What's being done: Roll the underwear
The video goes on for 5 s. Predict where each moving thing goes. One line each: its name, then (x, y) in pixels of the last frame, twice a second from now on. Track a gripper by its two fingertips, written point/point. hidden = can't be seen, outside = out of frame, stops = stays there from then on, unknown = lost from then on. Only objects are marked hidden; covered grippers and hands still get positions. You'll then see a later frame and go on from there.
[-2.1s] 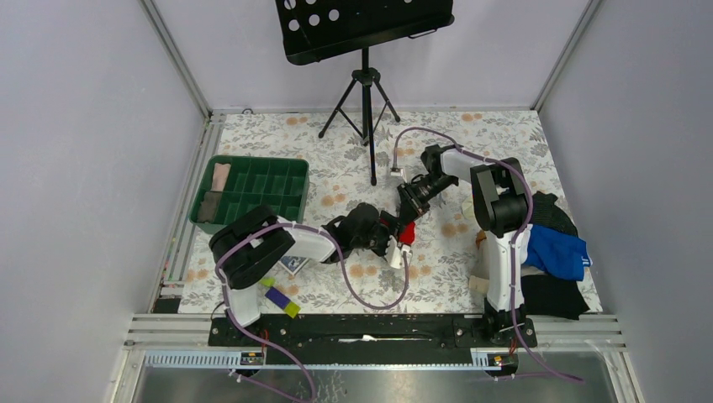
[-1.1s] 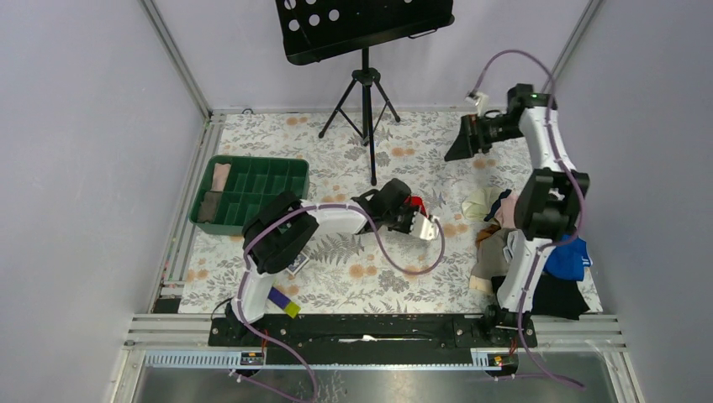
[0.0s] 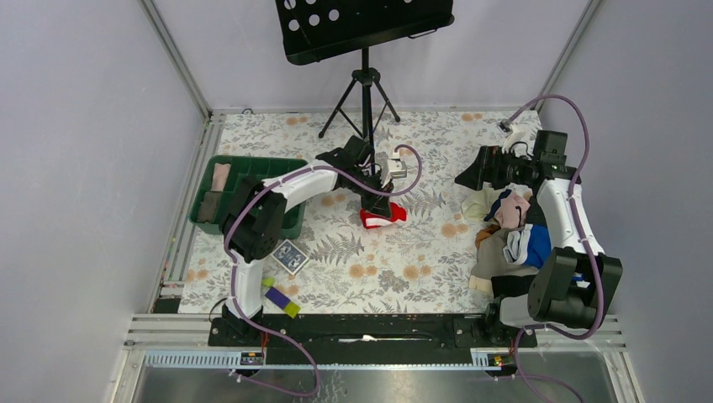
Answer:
red underwear: (383, 216) (379, 220) (375, 218) (375, 225) (375, 225) (375, 225) (374, 221) (367, 206) (357, 190) (359, 196) (361, 210)
robot's left gripper: (392, 215)/(392, 216) (387, 224)/(387, 225) (383, 220)/(384, 224) (382, 216)/(386, 225) (354, 215)/(364, 221) (360, 228)/(368, 231) (359, 235)/(367, 236) (346, 185)/(354, 185) (331, 183)/(342, 185) (362, 198)/(369, 209) (365, 202)/(366, 203)
robot's right gripper: (455, 179)/(474, 176) (424, 209)/(435, 197) (410, 231)/(416, 216) (405, 226)/(415, 209) (393, 229)/(405, 218) (386, 230)/(397, 227) (383, 233)/(391, 233) (364, 192)/(371, 195) (375, 184)/(385, 189) (406, 166)/(416, 170) (427, 187)/(438, 189)

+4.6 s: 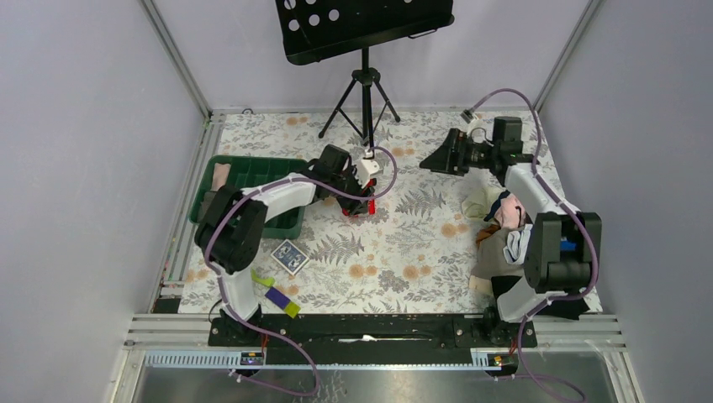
red underwear: (359, 198) (362, 214) (365, 229) (363, 229) (364, 229) (365, 229) (367, 229) (372, 231) (374, 232) (378, 237) (383, 241)
robot's left gripper: (360, 199)/(367, 210) (367, 207)/(367, 207) (371, 241)/(371, 241) (370, 242)/(370, 242) (371, 241)/(371, 241) (362, 220)/(366, 221) (326, 208)/(334, 225) (364, 236)/(364, 256) (370, 245)/(370, 249) (376, 248)/(375, 250) (381, 256)/(381, 257)
robot's right gripper: (419, 165)/(430, 169) (428, 191)/(439, 192) (411, 243)/(419, 223) (383, 265)/(378, 245) (368, 257)/(363, 245) (366, 244)/(366, 244) (367, 245)/(367, 245) (372, 246)/(372, 246) (372, 246)/(372, 246) (383, 235)/(387, 227) (394, 212)/(401, 207)

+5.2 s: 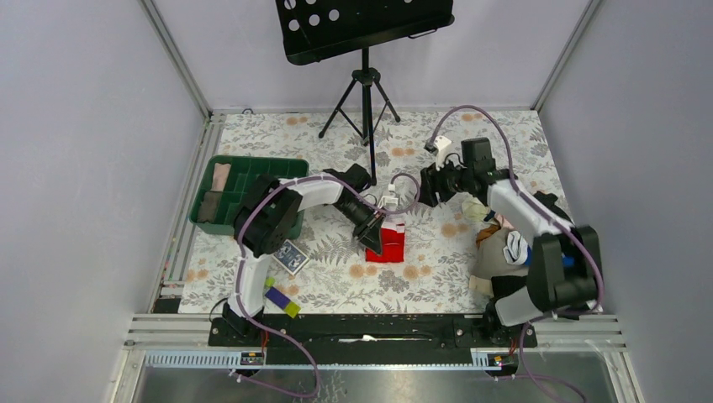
robot's left gripper: (382, 253)/(382, 254) (386, 250)/(386, 250) (386, 252)/(387, 252) (386, 252)/(386, 251) (358, 223)/(361, 227) (340, 202)/(346, 222) (378, 227)/(376, 246) (384, 233)/(383, 247) (386, 239)/(386, 242) (390, 246)/(390, 248) (395, 243)/(394, 244)
robot's right gripper: (415, 198)/(426, 189) (401, 260)/(400, 242) (398, 263)/(393, 245) (393, 260)/(390, 252) (387, 252)/(386, 250) (385, 241)/(385, 239) (386, 241)/(386, 240) (387, 242)/(387, 241) (390, 242)/(391, 235) (417, 229)/(422, 225) (451, 210)/(462, 199)

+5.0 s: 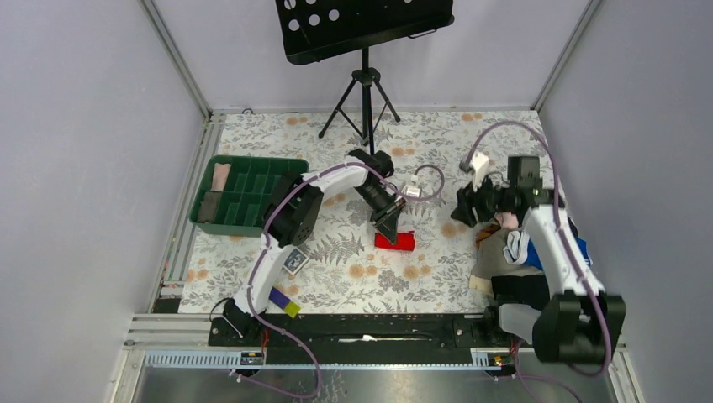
red underwear: (394, 240) (395, 237) (396, 234) (394, 232) (389, 231) (388, 231) (390, 232) (392, 233) (388, 228) (354, 203) (309, 178)
robot's left gripper: (395, 241)/(395, 243) (399, 233)/(399, 233) (399, 233)/(399, 233) (392, 229)/(396, 230) (346, 241)/(351, 248) (367, 223)/(367, 247) (390, 217)/(388, 239) (391, 231)/(390, 236) (392, 230)/(391, 235) (353, 199)/(355, 204) (276, 155)/(282, 158)
robot's right gripper: (451, 216)/(461, 205) (415, 249)/(416, 238) (405, 254)/(403, 235) (400, 234)/(399, 233) (392, 235)/(392, 235) (391, 233)/(391, 232) (391, 234)/(391, 233) (393, 234)/(393, 231) (437, 203)/(451, 187) (447, 216)/(468, 205) (442, 205)/(464, 198)

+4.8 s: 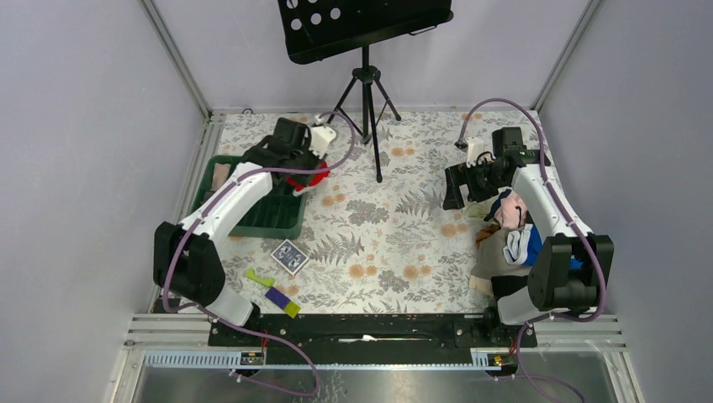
red underwear: (309, 178) hidden (225, 164) hidden hidden hidden (245, 170) stops
robot's left gripper: (308, 173)/(312, 177) (234, 153)/(240, 154) (231, 164)/(236, 166) (233, 171)/(239, 172) (238, 164)/(244, 165) (240, 164)/(246, 166) (245, 169)/(250, 171) (247, 172)/(253, 173) (243, 171)/(253, 173) (242, 171)/(253, 173) (238, 168)/(251, 171)
robot's right gripper: (444, 207)/(466, 199) (442, 207)/(465, 200) (443, 214)/(466, 206) (444, 217)/(467, 210) (449, 219)/(471, 213) stops

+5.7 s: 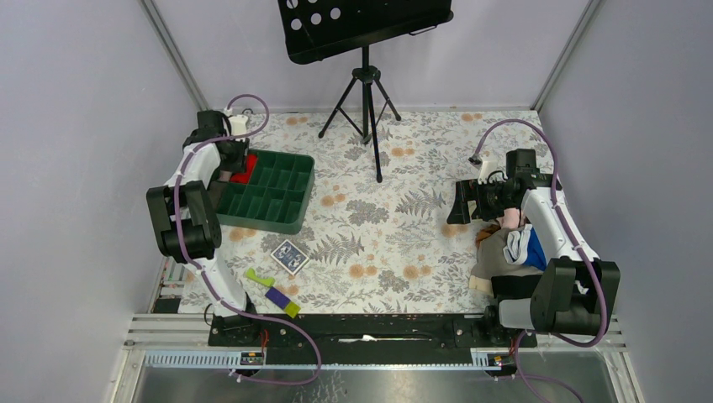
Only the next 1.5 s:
robot's left gripper: (238, 170)/(245, 171) (240, 175)/(245, 176) (243, 148)/(258, 151) (259, 153)/(288, 156)
robot's right gripper: (448, 221)/(471, 216) (449, 221)/(471, 217) (457, 198)/(483, 193) (473, 162)/(504, 159)

